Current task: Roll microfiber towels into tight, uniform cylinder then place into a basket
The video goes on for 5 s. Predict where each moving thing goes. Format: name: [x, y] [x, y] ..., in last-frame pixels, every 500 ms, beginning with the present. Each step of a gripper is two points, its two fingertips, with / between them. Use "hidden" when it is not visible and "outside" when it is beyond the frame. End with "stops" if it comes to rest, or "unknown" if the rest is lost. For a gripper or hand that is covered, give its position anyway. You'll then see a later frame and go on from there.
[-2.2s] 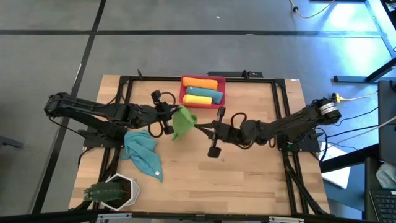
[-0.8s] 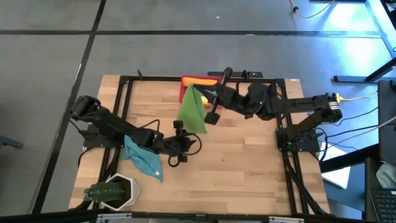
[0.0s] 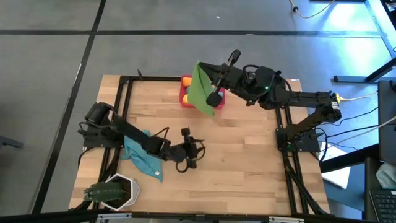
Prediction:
green towel: [201, 90] [198, 96] [194, 100] [189, 100] [184, 99] [179, 98] [182, 99] [185, 100] [195, 106] [201, 121] [200, 144]
robot's left gripper: [204, 141]/[205, 146] [196, 119]/[199, 124] [189, 119]/[193, 123] [181, 120]/[186, 124] [165, 103]/[170, 108] [160, 98]/[165, 104] [156, 82]/[162, 87] [160, 85]/[160, 85] [167, 92]/[167, 92] [173, 117]/[173, 117] [168, 131]/[168, 131]
robot's right gripper: [200, 63]/[200, 63] [200, 63]/[200, 63] [200, 62]/[200, 62] [200, 62]/[200, 62] [201, 59]/[201, 59] [201, 57]/[201, 57] [200, 60]/[200, 60] [202, 64]/[202, 64] [222, 71]/[222, 71] [231, 104]/[231, 104] [234, 128]/[234, 128]

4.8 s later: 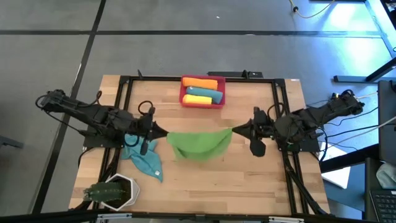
robot's left gripper: [170, 134]/[170, 134] [167, 127]/[167, 127] [167, 124]/[167, 124] [163, 136]/[163, 136] [164, 138]/[163, 138] [165, 135]/[164, 139] [164, 135]/[164, 139] [166, 135]/[165, 139] [166, 132]/[166, 133] [164, 125]/[164, 125] [164, 121]/[164, 121]
robot's right gripper: [232, 130]/[232, 130] [237, 121]/[237, 121] [234, 122]/[234, 122] [240, 145]/[240, 145] [240, 150]/[240, 150] [239, 154]/[240, 152] [229, 141]/[230, 138] [223, 138]/[224, 135] [224, 139]/[226, 136] [226, 139]/[227, 137] [227, 141]/[228, 138]

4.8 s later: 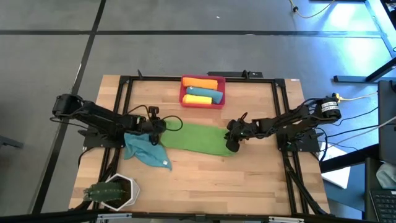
green towel: [198, 138] [197, 139] [202, 138] [202, 138] [202, 138] [202, 139] [200, 145] [198, 150] [199, 149] [201, 150] [205, 154]
robot's left gripper: [163, 121]/[163, 121] [164, 119]/[164, 119] [167, 119]/[167, 121] [174, 135]/[174, 137] [175, 141]/[175, 141] [173, 133]/[173, 133] [182, 126]/[182, 126] [186, 134]/[186, 135] [175, 134]/[175, 134] [173, 130]/[173, 130] [181, 127]/[181, 127]
robot's right gripper: [227, 140]/[228, 137] [226, 142]/[227, 139] [228, 139]/[229, 136] [225, 129]/[226, 125] [235, 128]/[235, 128] [239, 140]/[239, 139] [223, 164]/[223, 164] [211, 159]/[211, 159] [209, 144]/[209, 144] [214, 149]/[214, 149] [223, 155]/[223, 154]

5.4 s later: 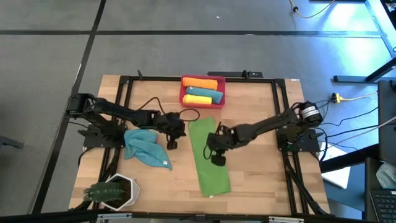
green towel: [209, 157] [209, 157] [211, 154] [213, 151] [213, 151] stops
robot's left gripper: [186, 136]/[186, 136] [190, 128]/[190, 128] [190, 128]/[190, 128] [193, 139]/[193, 140] [194, 170]/[194, 171] [198, 180]/[196, 184] [199, 178]/[197, 182] [199, 177]/[198, 181] [199, 177]/[198, 181] [194, 180]/[192, 184] [192, 179]/[190, 183]
robot's right gripper: [213, 148]/[213, 147] [210, 121]/[210, 121] [223, 116]/[224, 116] [221, 122]/[221, 122] [222, 173]/[221, 168] [231, 187]/[228, 178] [229, 190]/[225, 182] [226, 186]/[224, 182] [223, 184]/[222, 183] [219, 182]/[219, 182] [217, 170]/[217, 170]

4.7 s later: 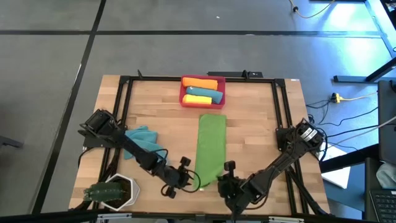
green towel: [210, 150] [210, 148] [210, 146] [210, 145] [210, 144] [210, 144] [210, 149] [208, 160] [206, 159] [205, 156] [205, 151]
robot's left gripper: [193, 180]/[191, 184] [192, 177]/[191, 181] [195, 169]/[193, 177] [197, 170]/[195, 179] [197, 165]/[197, 174] [198, 167]/[198, 172] [199, 179]/[199, 179] [199, 189]/[199, 189] [193, 172]/[193, 172] [195, 152]/[195, 152] [198, 139]/[198, 139]
robot's right gripper: [218, 178]/[218, 178] [217, 165]/[217, 164] [218, 161]/[218, 161] [217, 160]/[218, 160] [218, 161]/[218, 161] [220, 161]/[220, 161] [226, 174]/[226, 174] [227, 196]/[227, 196] [220, 174]/[220, 174] [222, 158]/[222, 158] [223, 147]/[223, 147]

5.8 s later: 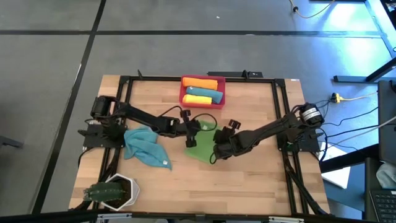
green towel: [204, 142] [200, 134] [200, 133] [199, 132] [199, 132] [199, 130] [199, 140] [199, 147] stops
robot's left gripper: [198, 127]/[198, 127] [192, 120]/[192, 120] [193, 119]/[194, 122] [193, 121]/[195, 127] [192, 139]/[193, 145] [191, 141]/[192, 146] [192, 152]/[191, 158] [187, 166]/[184, 172] [190, 163]/[186, 170] [191, 162]/[187, 167] [188, 163]/[188, 163]
robot's right gripper: [220, 137]/[222, 132] [219, 139]/[221, 135] [217, 141]/[218, 136] [211, 146]/[213, 141] [205, 126]/[207, 123] [209, 119]/[209, 119] [207, 132]/[207, 132] [207, 137]/[207, 137] stops

